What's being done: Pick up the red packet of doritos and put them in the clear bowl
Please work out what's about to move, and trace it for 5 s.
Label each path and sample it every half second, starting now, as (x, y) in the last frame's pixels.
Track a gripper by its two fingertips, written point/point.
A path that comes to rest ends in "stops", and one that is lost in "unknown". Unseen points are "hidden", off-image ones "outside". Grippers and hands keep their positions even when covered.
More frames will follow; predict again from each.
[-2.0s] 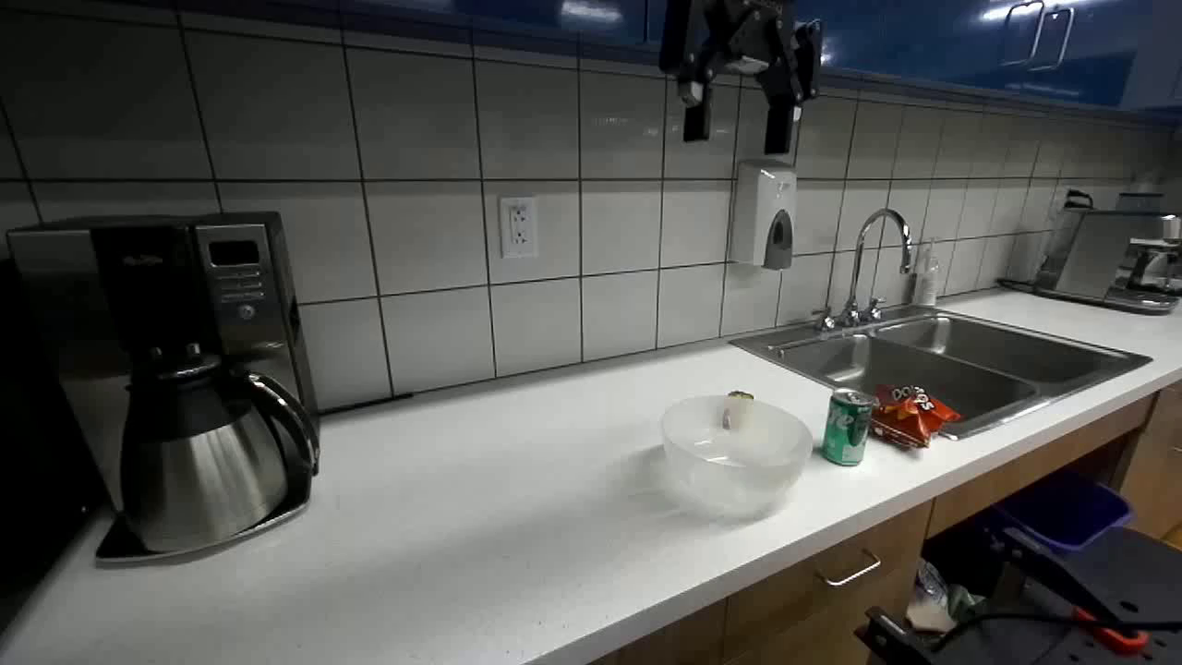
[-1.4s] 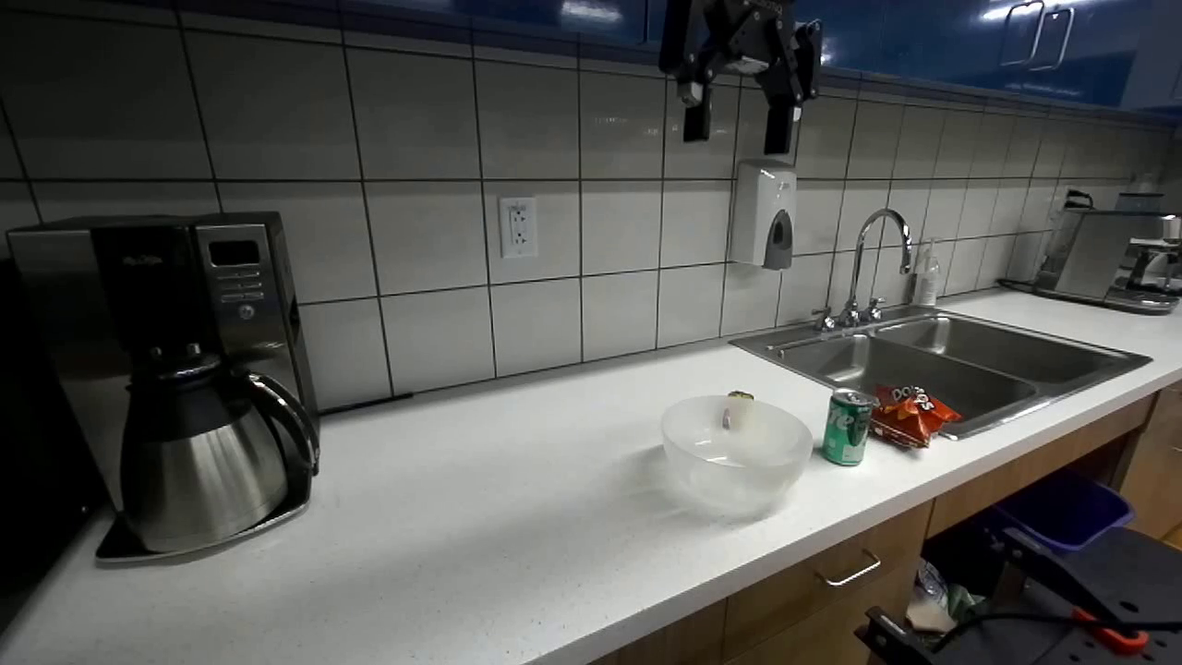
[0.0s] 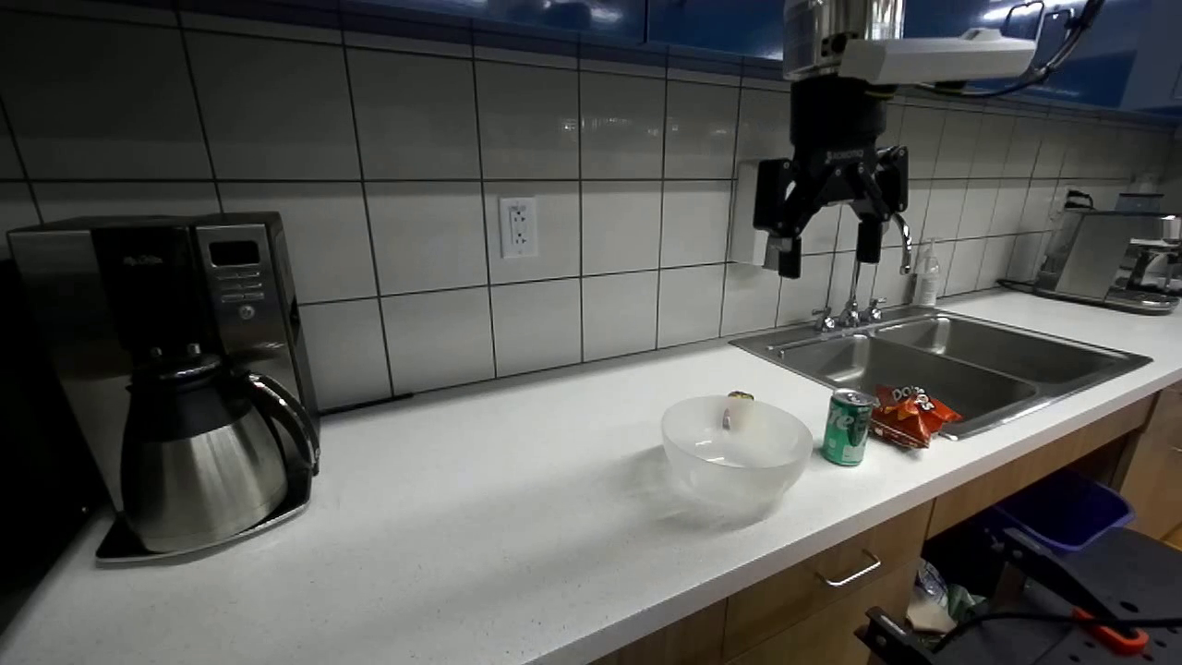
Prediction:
gripper: (861, 261)/(793, 276) (908, 294)/(833, 310) (935, 334)/(856, 345) (944, 364)/(866, 371) (952, 369)/(878, 374) (955, 382)/(885, 388) (947, 390)/(881, 397) (955, 397)/(891, 403) (939, 401)/(878, 408) (925, 401)/(866, 406) (921, 393)/(863, 397)

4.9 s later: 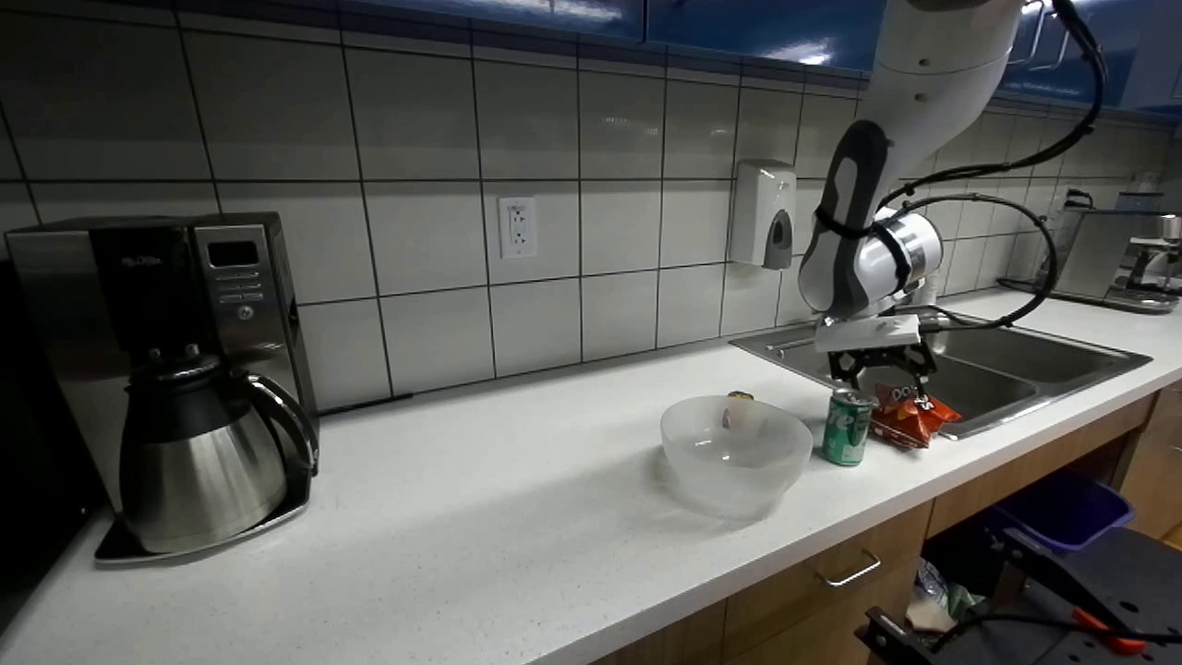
red Doritos packet: (912, 416) (912, 416) (912, 416) (911, 418) (910, 417) (897, 405) (865, 369) (844, 335) (809, 330) (770, 331) (738, 335)
gripper: (920, 394)/(862, 398) (924, 392)/(865, 397) (928, 397)/(869, 402) (924, 408)/(888, 411) (908, 410)/(907, 410) (899, 403)/(898, 403) (867, 363)/(867, 363) (850, 329)/(850, 329) (812, 311)/(812, 311) (767, 315)/(767, 315) (743, 326)/(743, 326)

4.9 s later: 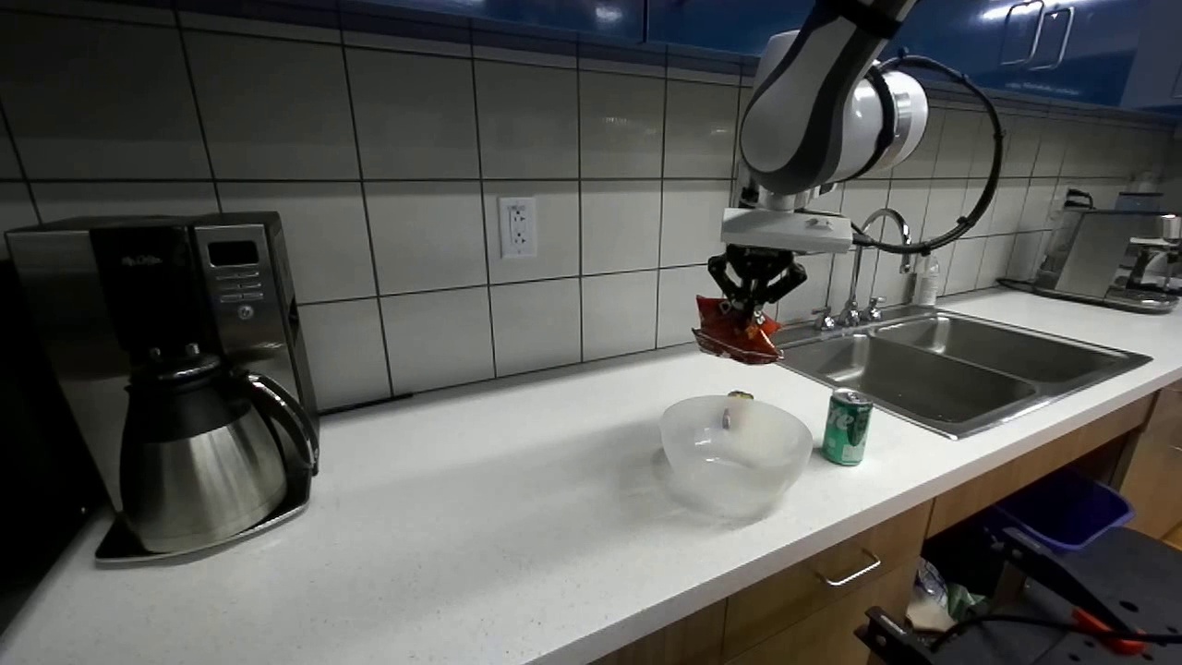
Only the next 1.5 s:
red Doritos packet: (737, 332) (745, 354) (748, 371) (742, 441)
gripper: (744, 324)/(744, 324) (752, 344)/(752, 344) (758, 362)/(757, 362) (764, 382)/(755, 382)

